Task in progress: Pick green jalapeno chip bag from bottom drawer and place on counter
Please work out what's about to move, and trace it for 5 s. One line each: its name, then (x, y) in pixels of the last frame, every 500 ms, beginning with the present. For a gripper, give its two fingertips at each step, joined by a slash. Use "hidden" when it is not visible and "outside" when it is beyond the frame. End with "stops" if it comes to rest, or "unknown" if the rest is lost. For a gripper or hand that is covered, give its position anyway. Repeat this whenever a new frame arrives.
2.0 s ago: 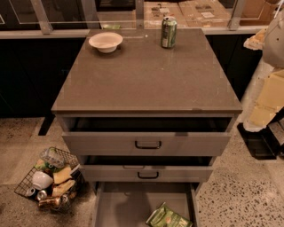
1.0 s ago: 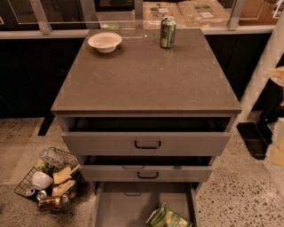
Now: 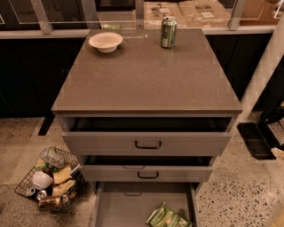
robot gripper: (272, 150)/(266, 225) (268, 157)/(263, 223) (269, 156)/(259, 223) (258, 164)/(239, 222) (246, 172)/(224, 223) (234, 182)/(212, 225) (229, 185)/(207, 225) (225, 187)/(203, 225) (213, 192)/(191, 225) (207, 196)/(187, 225) (201, 201)/(184, 225)

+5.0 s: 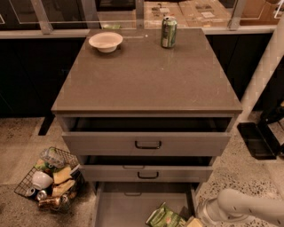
green jalapeno chip bag: (169, 220) (169, 220) (169, 220) (169, 220) (169, 220) (169, 220) (169, 220) (167, 221) (165, 222) stops
robot gripper: (201, 201)/(184, 225) (196, 204)/(181, 225) (192, 202)/(177, 225) (187, 200)/(174, 225) (184, 203)/(173, 225) (182, 205)/(172, 225) (178, 206)/(170, 225) (174, 209)/(168, 225) (170, 215)/(166, 225) (168, 217)/(165, 225) (166, 217)/(165, 224)

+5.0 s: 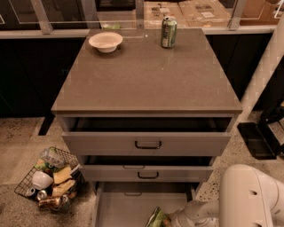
green jalapeno chip bag: (164, 223) (164, 223) (164, 223) (163, 224) (164, 223) (164, 221) (166, 219) (173, 215) (178, 212) (180, 209) (183, 207)
robot gripper: (166, 217)/(165, 224) (166, 217)/(165, 224) (166, 217)/(164, 224) (166, 219)/(164, 225) (166, 217)/(164, 225) (166, 214)/(164, 224) (169, 208)/(166, 221) (177, 207)/(174, 220) (182, 204)/(179, 218) (184, 202)/(181, 216) (187, 199)/(183, 215)

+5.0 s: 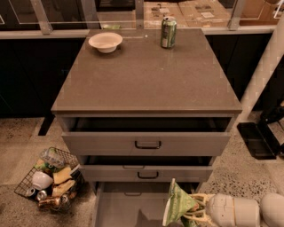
green jalapeno chip bag: (183, 207) (188, 196) (194, 180) (200, 163) (202, 156) (209, 137) (222, 113) (232, 85) (235, 61) (218, 51) (199, 50)
robot gripper: (187, 199)/(183, 215) (194, 189)/(189, 205) (201, 174)/(195, 191) (209, 157)/(202, 174) (211, 150)/(203, 167) (218, 133)/(208, 148) (231, 110)/(220, 123) (241, 82)/(230, 95) (242, 57)/(233, 69) (225, 47)/(216, 58) (205, 45)/(197, 55)

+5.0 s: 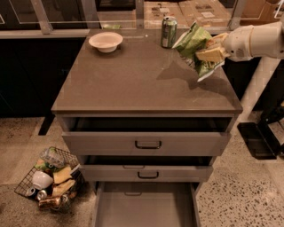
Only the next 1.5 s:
green jalapeno chip bag: (199, 50) (181, 46) (170, 45) (163, 44)
robot gripper: (205, 45)/(197, 55) (186, 41)/(179, 50) (175, 38)/(168, 48) (168, 37)/(162, 47)

